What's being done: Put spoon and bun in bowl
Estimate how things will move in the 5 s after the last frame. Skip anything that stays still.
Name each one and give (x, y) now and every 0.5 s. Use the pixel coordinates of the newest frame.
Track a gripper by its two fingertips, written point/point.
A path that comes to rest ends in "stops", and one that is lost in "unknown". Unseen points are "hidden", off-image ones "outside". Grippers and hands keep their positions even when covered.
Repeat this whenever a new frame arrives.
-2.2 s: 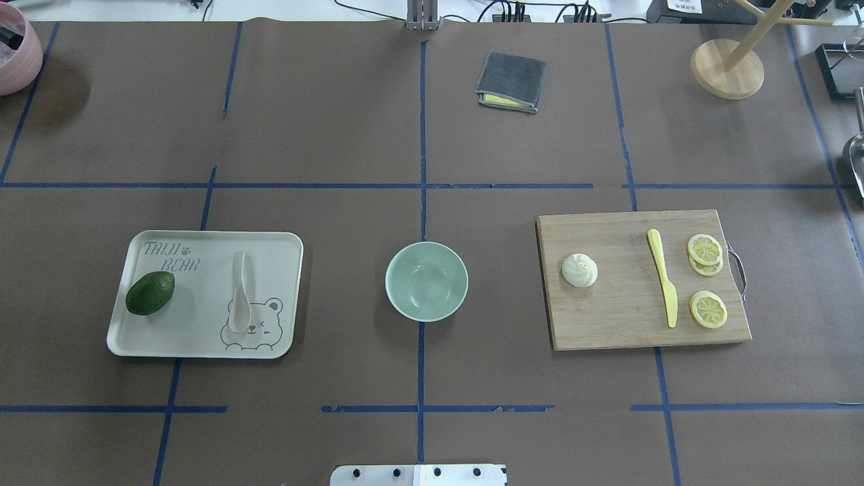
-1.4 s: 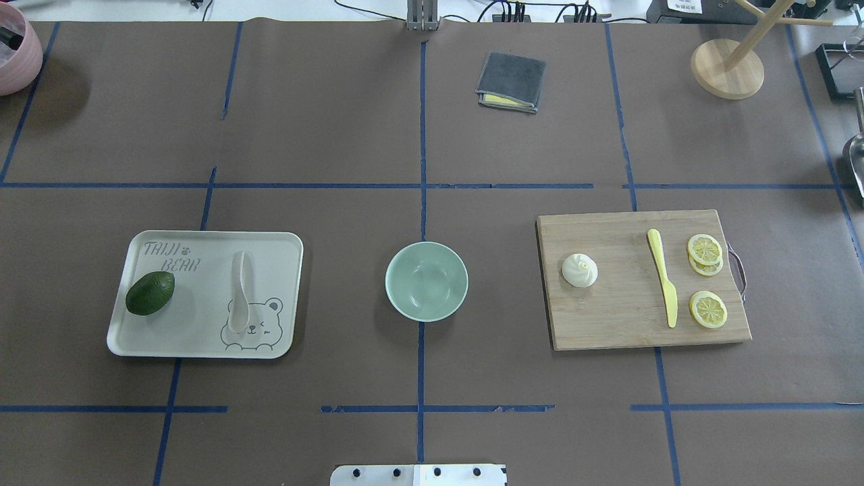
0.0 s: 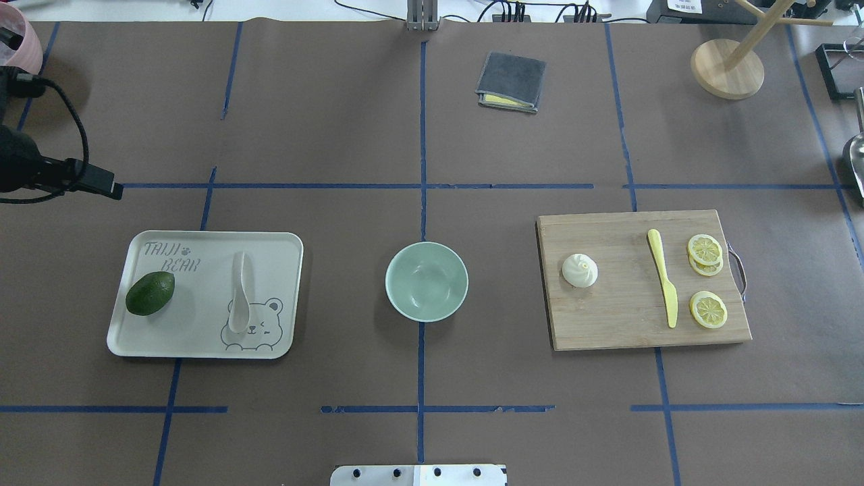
white soup spoon: (240, 293) (240, 293) (240, 293) (240, 293) (240, 293) (240, 293) (240, 292) (239, 290) (248, 285) (307, 260) (320, 256)
robot's left gripper: (66, 188)/(119, 192) (138, 216)/(191, 216) (198, 247)/(249, 243) (215, 265)/(261, 260) (221, 273)/(259, 269) (229, 281)/(260, 278) (236, 281)/(252, 279) (238, 278)/(247, 277) (260, 267)/(269, 266) (301, 238)/(310, 236) (319, 230)/(328, 227)
robot's right gripper: outside (802, 140)/(847, 150) (713, 166)/(760, 176) (660, 181)/(708, 193) (636, 191)/(684, 203) (625, 197)/(672, 208) (623, 198)/(671, 209) (612, 203)/(660, 213) (591, 228)/(639, 234) (559, 256)/(608, 258) (551, 268)/(601, 268)

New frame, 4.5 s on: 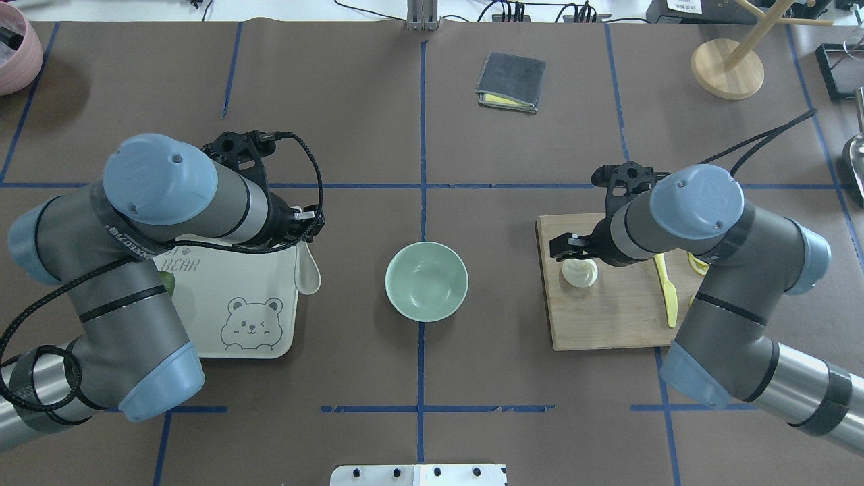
white soup spoon: (306, 261) (320, 256) (333, 252) (357, 244) (391, 251) (420, 265) (427, 275) (423, 268) stops
white steamed bun: (579, 270) (579, 270) (579, 270) (580, 269) (582, 258) (583, 244) (577, 239) (555, 240) (500, 254) (453, 265) (430, 269)
robot's left gripper: (300, 239)/(309, 236) (319, 230)/(328, 227) (322, 229)/(331, 226) (344, 223)/(353, 220) (392, 221)/(400, 216) (410, 242)/(418, 238) (416, 260)/(425, 256) (373, 235)/(419, 213) (299, 188)/(354, 175) (202, 142)/(262, 141) (124, 105)/(188, 114)
robot's right gripper: (560, 255)/(609, 257) (551, 268)/(601, 268) (557, 272)/(605, 272) (574, 274)/(589, 274) (578, 259)/(585, 259) (579, 244)/(585, 245) (572, 241)/(578, 241) (552, 239)/(558, 239) (492, 253)/(497, 254) (443, 265)/(449, 265) (403, 265)/(436, 267)

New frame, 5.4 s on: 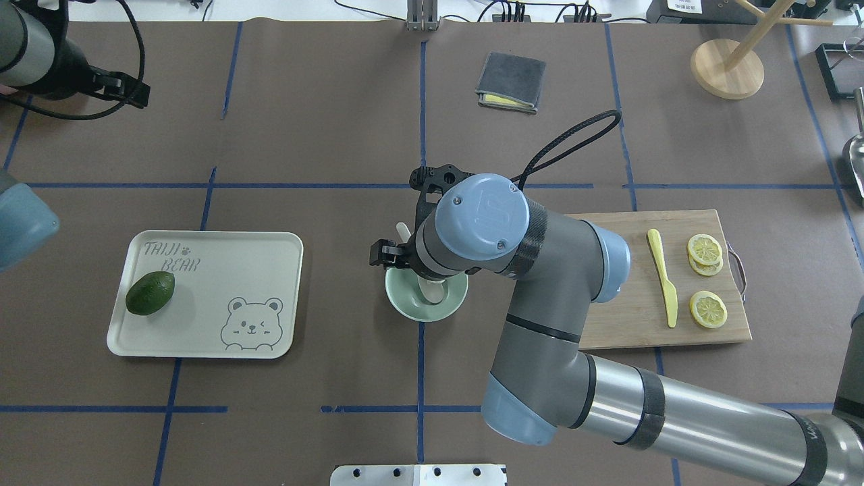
robot's left gripper: (74, 86)/(140, 101) outside/(28, 82) outside outside outside outside outside outside outside outside outside
robot's right gripper: (390, 262)/(444, 267) (390, 263)/(444, 268) (412, 251)/(465, 256) (510, 217)/(566, 214) (647, 175)/(702, 167) (778, 176)/(831, 161) outside outside outside stops

